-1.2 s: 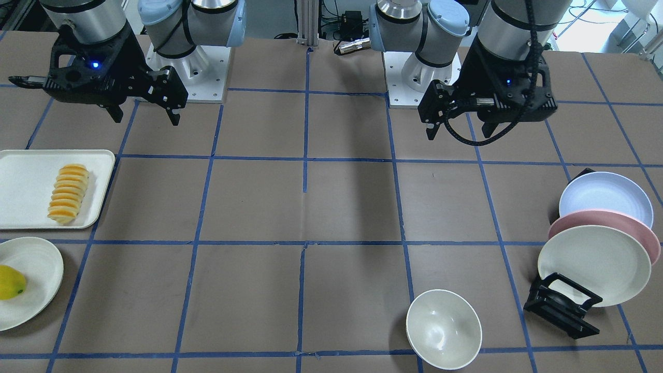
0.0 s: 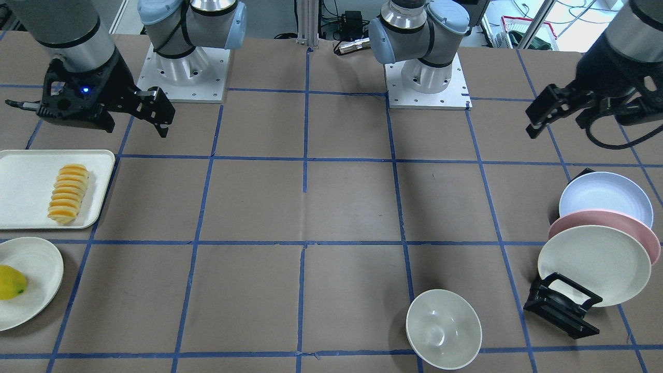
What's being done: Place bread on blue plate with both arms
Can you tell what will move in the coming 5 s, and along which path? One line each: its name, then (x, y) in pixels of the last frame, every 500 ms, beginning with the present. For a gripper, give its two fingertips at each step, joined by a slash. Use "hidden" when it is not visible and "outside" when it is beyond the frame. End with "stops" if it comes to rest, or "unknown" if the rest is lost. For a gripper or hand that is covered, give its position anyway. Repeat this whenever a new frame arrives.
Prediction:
ridged yellow bread: (68, 194) (68, 194) (68, 194) (68, 194) (68, 194) (60, 189) (51, 184) (55, 182) (78, 185) (98, 187) (117, 188)
blue plate: (606, 203) (606, 203) (606, 203) (606, 203) (606, 203) (605, 201) (604, 198) (605, 195) (609, 191) (580, 166) (539, 135)
robot's left gripper: (578, 125)/(532, 134) (647, 110)/(608, 114) (662, 138)/(628, 149) (654, 158)/(626, 173) (649, 169)/(625, 186) (640, 176)/(622, 188) (634, 181)/(623, 189) (634, 185)/(634, 185) (641, 181)/(641, 181) (645, 142)/(645, 142) (592, 118)/(592, 118)
robot's right gripper: (163, 135)/(114, 130) (95, 154)/(50, 149) (66, 182)/(25, 176) (69, 198)/(31, 192) (84, 202)/(48, 197) (77, 201)/(63, 199) (61, 191)/(53, 190) (55, 195)/(48, 194) (85, 197)/(78, 196) (98, 195)/(91, 194) (121, 199)/(114, 197)

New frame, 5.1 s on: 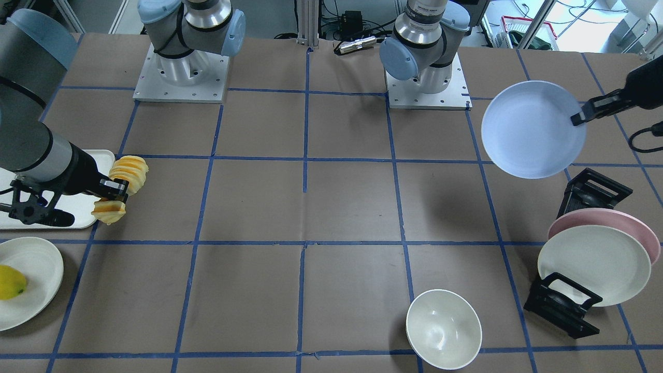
ridged yellow bread: (120, 189) (144, 189) (166, 190) (198, 196) (241, 206) (284, 215) (297, 221) stops
blue plate: (532, 130) (423, 181) (342, 212) (309, 221) (305, 223) stops
robot's left gripper: (573, 123)/(573, 123) (460, 182)/(460, 182) (375, 212)/(375, 212) (343, 220)/(343, 220) (361, 225)/(342, 223) (416, 193)/(376, 190) (478, 145)/(430, 140) (481, 138)/(431, 131) (472, 134)/(421, 125) (475, 131)/(423, 122) (474, 129)/(423, 120)
robot's right gripper: (126, 199)/(119, 198) (152, 199)/(145, 198) (171, 200)/(165, 199) (203, 206)/(197, 204) (253, 218)/(246, 217) (290, 226)/(284, 225) (304, 222)/(298, 221) (308, 219)/(300, 218) (321, 222)/(287, 217) (312, 218)/(273, 213) (248, 190)/(204, 179)

